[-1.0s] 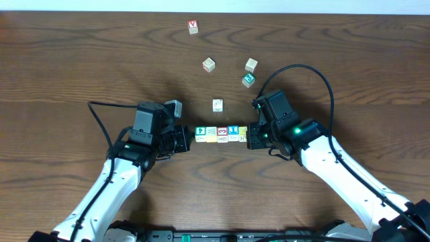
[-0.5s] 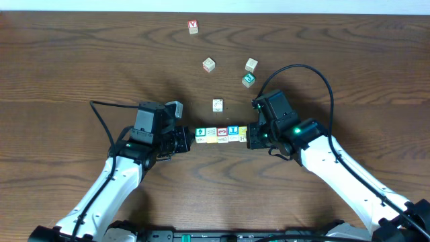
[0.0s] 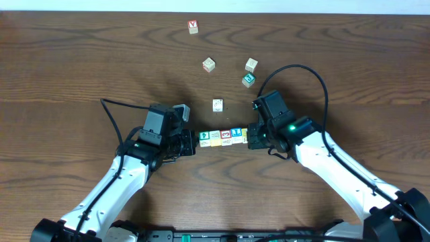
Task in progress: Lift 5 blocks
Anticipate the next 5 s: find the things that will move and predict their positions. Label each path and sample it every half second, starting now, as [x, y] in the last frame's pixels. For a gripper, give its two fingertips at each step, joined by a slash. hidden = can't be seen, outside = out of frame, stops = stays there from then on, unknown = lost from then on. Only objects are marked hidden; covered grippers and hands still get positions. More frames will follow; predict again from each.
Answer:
green number 4 block: [204, 139] [204, 141] [204, 143] [204, 144] [204, 147] [205, 148] [204, 154] stops
white picture block: [215, 138] [215, 140] [214, 142] [214, 144] [214, 145] [215, 147] [214, 153] stops
red number 3 block: [226, 138] [225, 140] [225, 141] [225, 143] [224, 145] [225, 146] [225, 152] stops
blue letter T block: [236, 136] [236, 137] [235, 139] [235, 141] [234, 143] [235, 144] [235, 150] stops
yellow block: [247, 135] [246, 137] [245, 138] [245, 141] [244, 142] [245, 144] [245, 150] stops
robot's left gripper: [200, 139]/[201, 139] [199, 141]/[200, 141] [200, 145]/[200, 145] [199, 145]/[200, 145] [199, 150]/[200, 149] [200, 150]/[201, 150] [200, 159]/[201, 159] [197, 160]/[200, 160] [185, 150]/[195, 149] [152, 104]/[176, 102] [142, 97]/[169, 95]
robot's right gripper: [251, 135]/[251, 135] [251, 136]/[251, 136] [250, 137]/[250, 137] [250, 142]/[250, 142] [249, 142]/[249, 142] [250, 143]/[250, 143] [251, 152]/[251, 152] [252, 152]/[254, 152] [257, 143]/[265, 142] [256, 93]/[288, 93] [261, 92]/[293, 92]

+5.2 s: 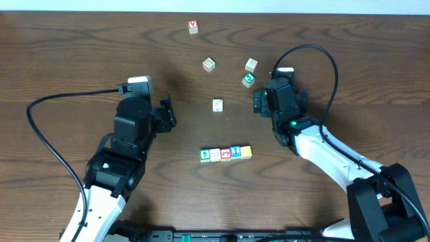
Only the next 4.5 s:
robot's left gripper: [141, 97]/[168, 95] [121, 77]/[152, 74] [92, 122]/[122, 118] [102, 136]/[128, 131] [104, 142]/[128, 135] stops
robot's right gripper: [261, 92]/[293, 92] [262, 92]/[294, 92] [262, 92]/[294, 92] [262, 92]/[294, 92] [262, 92]/[294, 92] [262, 93]/[294, 92] [284, 89]/[324, 90] [329, 122]/[367, 128] [323, 135]/[358, 140] [322, 137]/[356, 142]

